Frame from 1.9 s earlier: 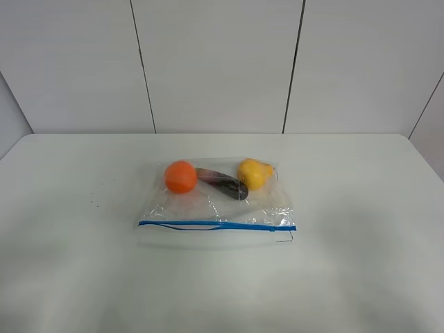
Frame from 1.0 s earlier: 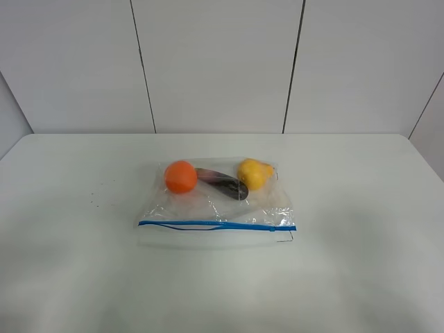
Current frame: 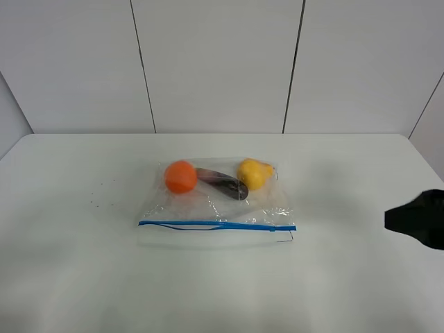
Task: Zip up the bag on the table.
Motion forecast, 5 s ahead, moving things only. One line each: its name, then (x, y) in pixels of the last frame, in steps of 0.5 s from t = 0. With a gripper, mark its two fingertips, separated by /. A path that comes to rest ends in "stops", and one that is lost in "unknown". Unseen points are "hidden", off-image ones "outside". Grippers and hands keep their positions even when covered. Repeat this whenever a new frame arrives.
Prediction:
clear zip bag with blue zipper: (218, 196) (218, 196) (218, 196) (218, 196) (218, 196) (217, 193) (216, 190) (217, 186) (218, 182) stops
orange: (180, 177) (180, 177) (180, 177) (180, 177) (180, 177) (180, 175) (180, 173) (183, 171) (186, 170) stops
right gripper: (385, 214)/(385, 226) (343, 211)/(349, 226) (301, 207)/(313, 225) (281, 201)/(295, 221) (264, 199)/(278, 219) (264, 203)/(273, 217) (267, 208)/(272, 215) (269, 205)/(272, 210) (271, 198)/(273, 204) (272, 192)/(274, 198) (272, 192)/(274, 199)

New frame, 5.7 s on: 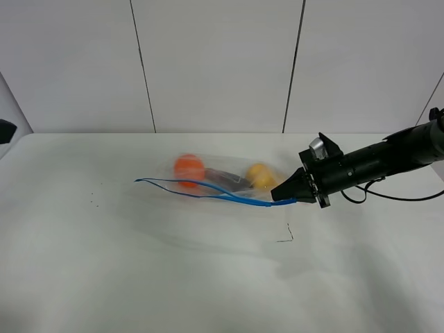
left gripper: (16, 126)/(14, 132) (89, 136)/(91, 156) (175, 158)/(185, 191) (228, 179)/(238, 211) (258, 189)/(262, 217) (269, 188)/(271, 216) (272, 185)/(274, 213) (268, 187)/(270, 210) (267, 194)/(269, 209) (267, 201)/(268, 207) (267, 202)/(267, 206)

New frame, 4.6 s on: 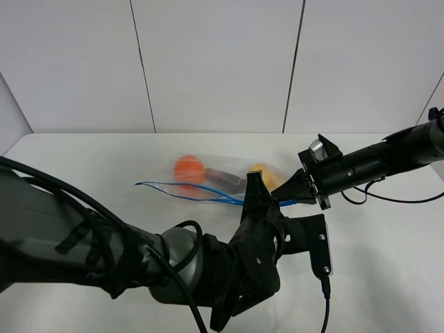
left gripper: (268, 202)/(268, 207) (266, 202)/(267, 206) (267, 203)/(268, 206) (266, 202)/(266, 205) (266, 202)/(266, 205) (266, 202)/(266, 206) (266, 203)/(267, 207) (263, 201)/(264, 205) (254, 197)/(255, 200) (241, 192)/(241, 196) (225, 186)/(226, 189)

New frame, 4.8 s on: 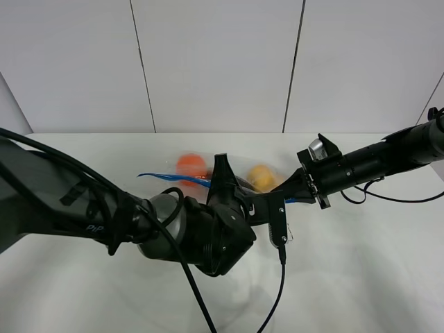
orange: (191, 169) (192, 168) (194, 168) (194, 168) (196, 166) (201, 165) stops
left gripper: (230, 189)/(231, 192) (215, 180)/(215, 184) (190, 177)/(191, 180) (181, 175)/(181, 179) (171, 171)/(171, 175) (153, 170)/(153, 173) (152, 169)/(153, 173) (151, 170)/(152, 174) (147, 171)/(150, 180) (145, 167)/(150, 184) (142, 163)/(149, 186)

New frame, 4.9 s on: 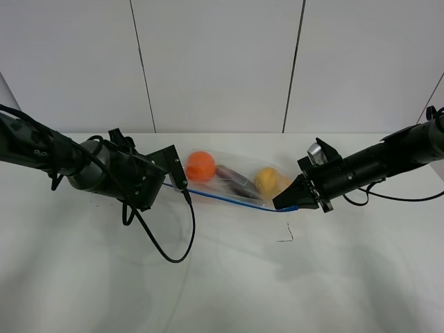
left gripper: (144, 165)/(150, 187) (138, 158)/(148, 183) (150, 142)/(161, 165) (131, 107)/(122, 129) (43, 66)/(43, 99) outside outside outside outside outside outside

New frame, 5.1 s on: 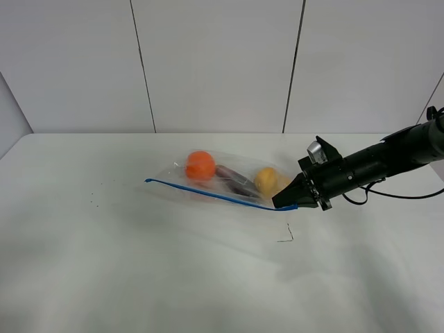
clear zip bag with blue zipper: (223, 179) (223, 179) (223, 179) (223, 179) (223, 181) (223, 185) (225, 194) stops
right gripper: (273, 200)/(275, 206) (273, 200)/(275, 206) (273, 200)/(275, 206) (272, 200)/(275, 206) (268, 196)/(278, 208) (265, 191)/(280, 211) (275, 194)/(296, 214) (333, 151)/(341, 178) (375, 133)/(377, 153) (396, 154)/(400, 166) (414, 188)/(418, 203)

